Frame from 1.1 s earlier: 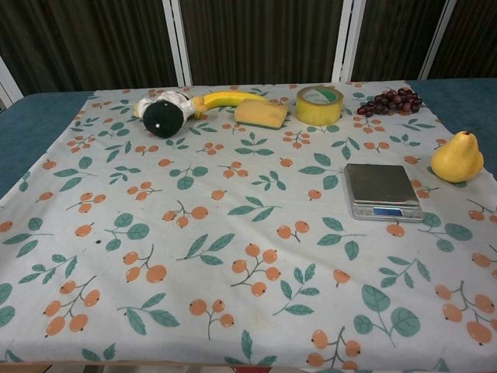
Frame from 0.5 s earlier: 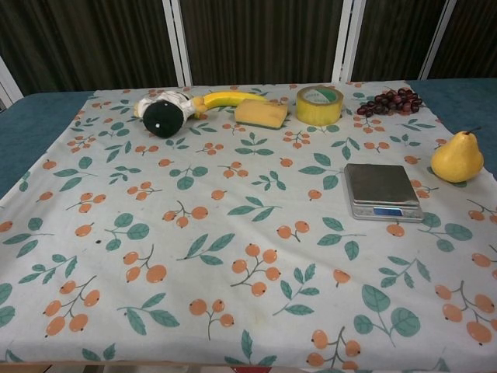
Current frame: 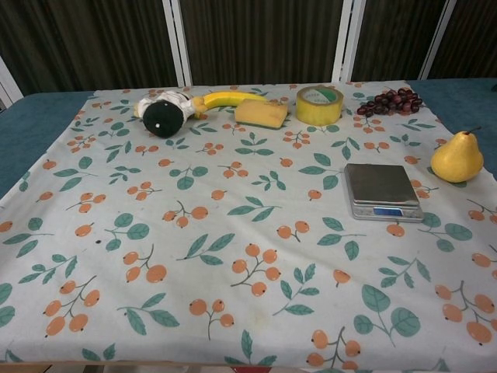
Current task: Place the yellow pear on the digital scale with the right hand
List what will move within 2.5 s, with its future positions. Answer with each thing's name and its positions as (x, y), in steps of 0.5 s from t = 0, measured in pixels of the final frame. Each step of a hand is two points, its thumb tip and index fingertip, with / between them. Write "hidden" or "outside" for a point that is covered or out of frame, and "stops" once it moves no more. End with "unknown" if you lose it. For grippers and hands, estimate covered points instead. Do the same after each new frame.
yellow pear: (457, 159) (456, 158) (450, 153) (418, 155) (396, 161) (391, 167)
five-fingered robot hand: outside (460, 177)/(451, 133) (444, 172)/(444, 134) (414, 176)/(409, 137) (400, 182)/(389, 127) (404, 185)/(388, 110)

